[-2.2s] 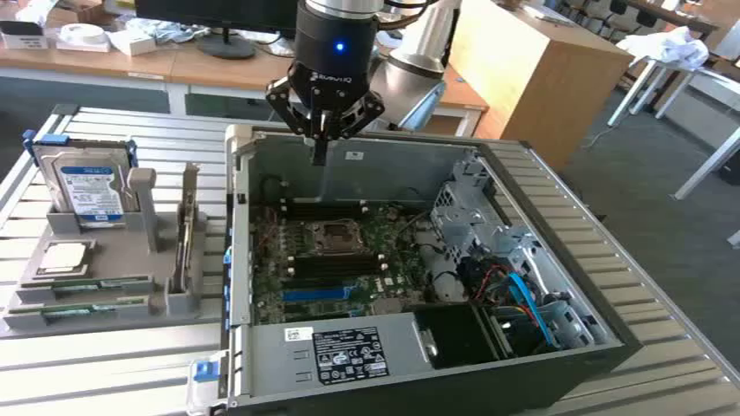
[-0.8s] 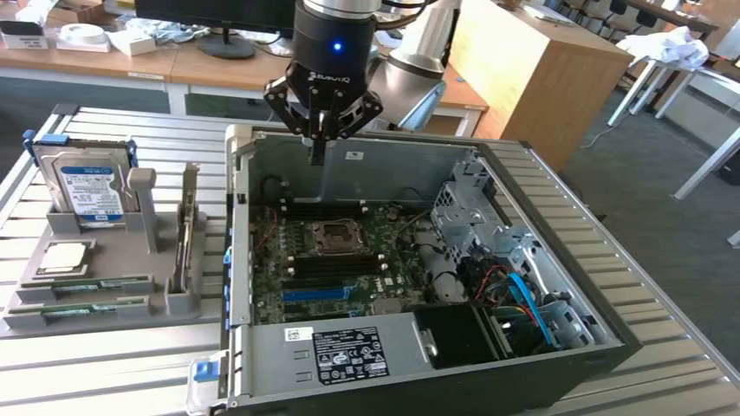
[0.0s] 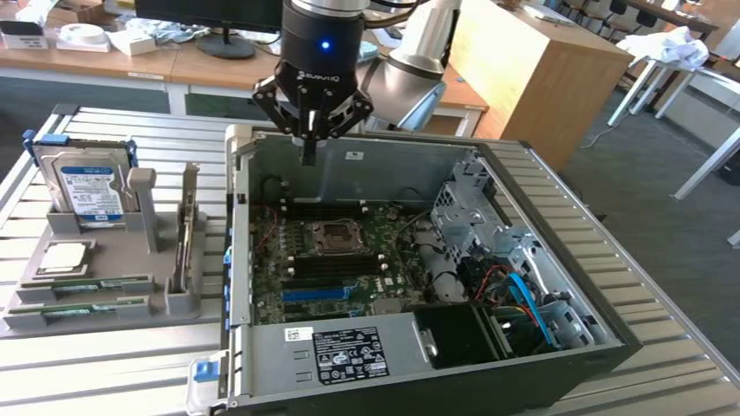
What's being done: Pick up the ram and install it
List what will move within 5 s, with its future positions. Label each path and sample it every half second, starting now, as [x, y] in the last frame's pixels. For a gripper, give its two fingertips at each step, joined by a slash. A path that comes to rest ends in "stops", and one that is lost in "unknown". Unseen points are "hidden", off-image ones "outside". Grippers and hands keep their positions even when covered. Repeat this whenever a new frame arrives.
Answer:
gripper: [307, 161]/[306, 161] [300, 160]/[300, 160] [296, 160]/[296, 160] [293, 160]/[293, 160] [291, 160]/[291, 160] [291, 160]/[291, 160] [289, 160]/[289, 160] [286, 159]/[286, 159] [282, 157]/[282, 157] [275, 157]/[275, 157] [267, 156]/[267, 156]

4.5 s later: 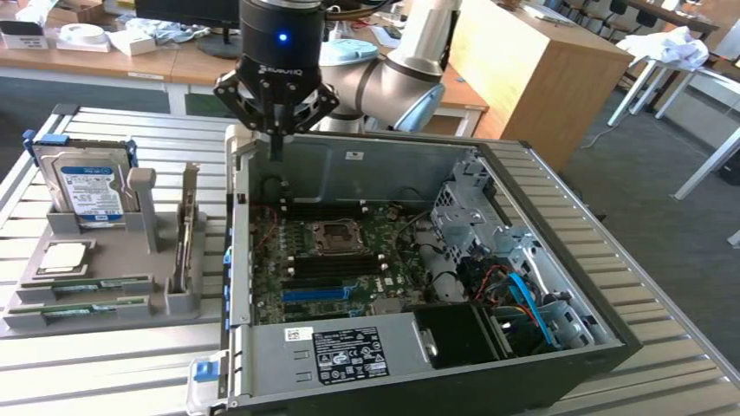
gripper: [275, 157]/[275, 157] [267, 156]/[267, 156] [260, 156]/[260, 156] [254, 156]/[254, 156] [247, 155]/[246, 155] [237, 154]/[237, 154] [227, 154]/[226, 154] [217, 153]/[217, 153] [208, 153]/[208, 153] [198, 152]/[198, 152] [189, 151]/[189, 151]

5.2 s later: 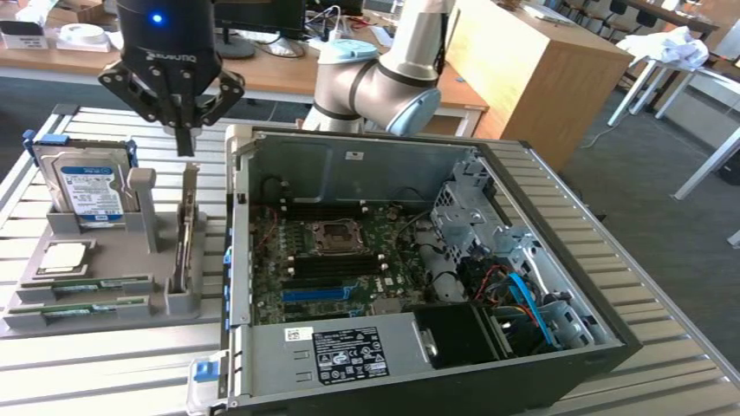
gripper: [186, 151]/[186, 151] [176, 150]/[176, 150] [164, 149]/[164, 149] [152, 148]/[151, 148] [138, 147]/[138, 147] [124, 146]/[124, 146] [112, 145]/[112, 145] [99, 144]/[99, 144] [87, 143]/[87, 143] [80, 143]/[80, 143] [80, 143]/[80, 143]

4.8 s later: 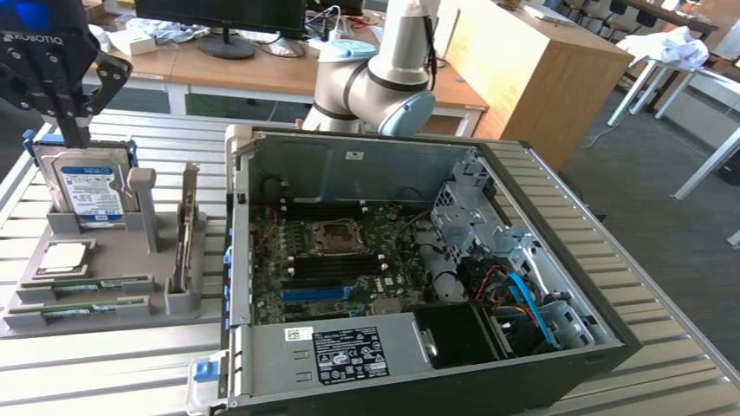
gripper: [80, 143]/[80, 143] [80, 143]/[80, 143] [78, 147]/[77, 147] [75, 152]/[75, 152] [72, 157]/[72, 157] [70, 161]/[69, 161] stops

